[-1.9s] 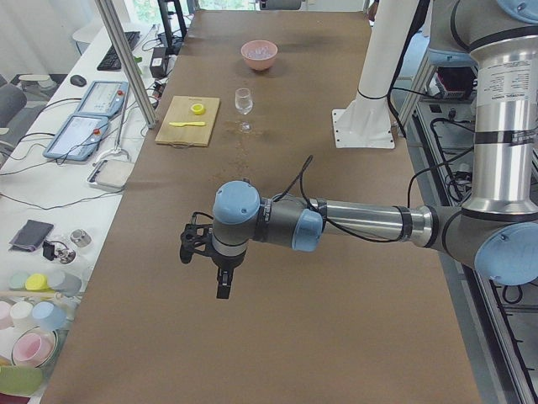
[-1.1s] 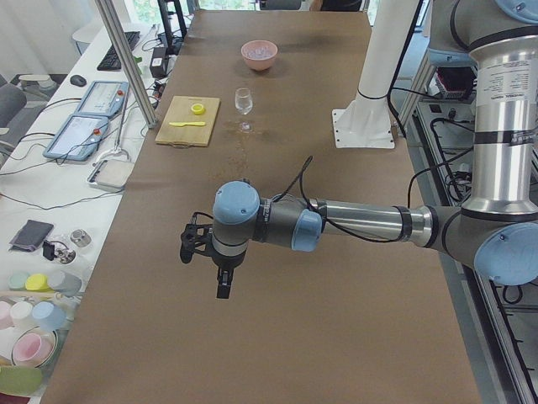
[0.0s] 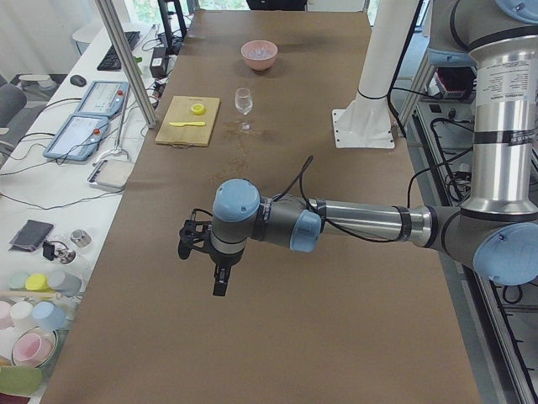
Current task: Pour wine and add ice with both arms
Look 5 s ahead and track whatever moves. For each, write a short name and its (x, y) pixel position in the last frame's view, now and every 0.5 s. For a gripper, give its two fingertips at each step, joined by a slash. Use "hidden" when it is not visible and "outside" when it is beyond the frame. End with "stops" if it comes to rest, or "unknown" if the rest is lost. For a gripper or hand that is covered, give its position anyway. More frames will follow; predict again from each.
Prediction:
robot's left gripper: (219, 290)/(224, 259) (218, 279)/(225, 250) (213, 272)/(222, 244) (214, 273)/(222, 248) (212, 271)/(222, 243) (211, 256)/(222, 229) (219, 216)/(229, 192) (242, 183)/(246, 162) (259, 169)/(259, 149) (268, 173)/(265, 156) (263, 187)/(258, 170)

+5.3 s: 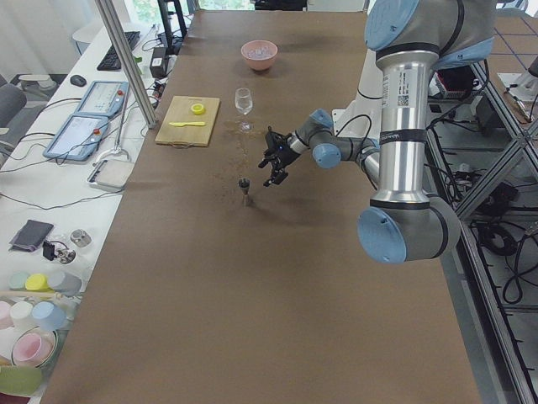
steel jigger: (245, 191) (245, 191) (245, 191) (245, 191) (245, 191) (245, 191) (245, 191) (245, 191) (245, 191) (242, 173) (239, 152)
robot's left gripper: (261, 192)/(256, 176) (257, 193)/(252, 177) (253, 198)/(248, 182) (251, 200)/(246, 185) (250, 200)/(245, 186) (246, 200)/(242, 188) (243, 200)/(239, 189) (242, 201)/(238, 192) (240, 200)/(238, 193) (235, 196)/(233, 192) (231, 167)/(230, 163)

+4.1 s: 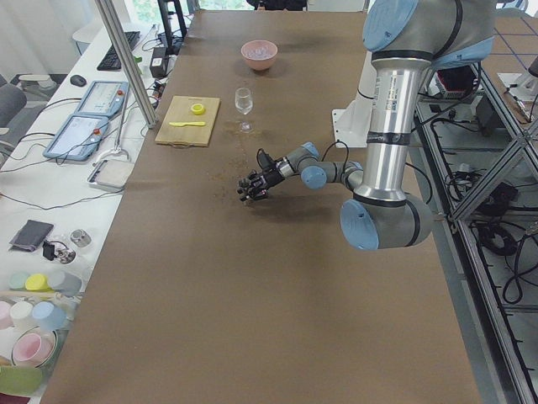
steel jigger: (245, 191) (242, 170) (239, 148) (236, 127) (231, 109) (238, 98) (251, 90) (254, 87) (254, 86) (250, 87) (247, 87)
robot's left gripper: (239, 199)/(238, 194) (233, 194)/(232, 190) (230, 162)/(230, 159) (229, 136)/(228, 132) (222, 119)/(222, 115) (232, 104)/(233, 100) (246, 95)/(248, 92) (252, 93)/(255, 91) (249, 94)/(252, 92) (247, 100)/(250, 99) (243, 98)/(246, 97)

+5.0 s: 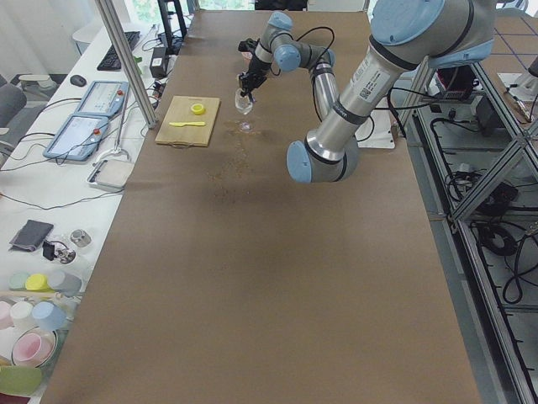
steel jigger: (246, 88) (245, 88) (243, 88) (242, 88) (245, 86) (245, 84) (244, 81) (243, 78) (238, 80) (227, 89) (216, 98)
robot's left gripper: (243, 97)/(246, 97) (240, 98)/(244, 98) (239, 99)/(243, 99) (236, 96)/(240, 97) (240, 94)/(244, 96) (240, 94)/(244, 96) (238, 89)/(242, 92) (237, 88)/(241, 90) (236, 85)/(240, 88) (228, 91)/(232, 92) (212, 106)/(216, 106)

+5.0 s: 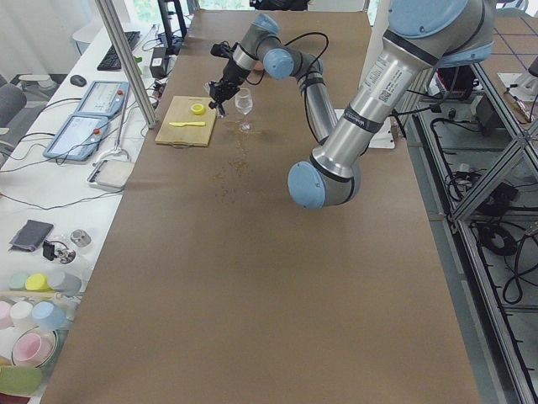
steel jigger: (215, 98) (217, 129) (220, 159) (223, 181) (231, 182) (238, 182) (244, 182) (249, 183) stops
robot's left gripper: (211, 108)/(215, 108) (207, 138)/(210, 136) (214, 170)/(216, 167) (217, 194)/(218, 189) (228, 191)/(229, 187) (229, 190)/(230, 186) (239, 194)/(239, 190) (242, 187)/(242, 183) (242, 191)/(242, 186) (242, 192)/(242, 186) (245, 198)/(246, 181)

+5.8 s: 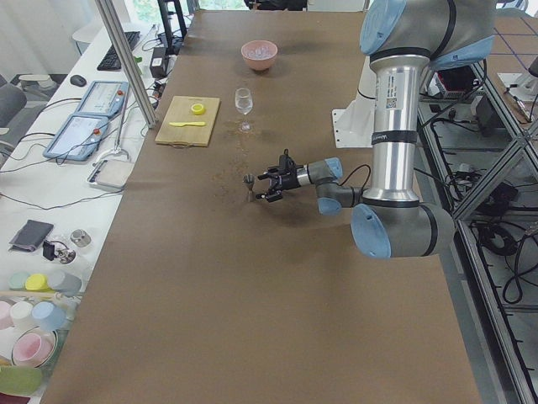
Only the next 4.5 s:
robot's left gripper: (255, 196)/(257, 179) (268, 197)/(270, 180) (276, 190)/(279, 172) (283, 175)/(287, 156) (283, 158)/(287, 140) (259, 140)/(264, 126) (231, 133)/(242, 125) (195, 157)/(213, 148) (183, 171)/(197, 157) (183, 173)/(197, 157)
robot's right gripper: (250, 7)/(252, 1) (250, 7)/(253, 1) (251, 7)/(253, 1) (251, 7)/(253, 1) (251, 9)/(253, 3) (251, 12)/(252, 6) (252, 18)/(252, 12) (250, 28)/(248, 21) (253, 39)/(249, 30) (257, 47)/(252, 39)

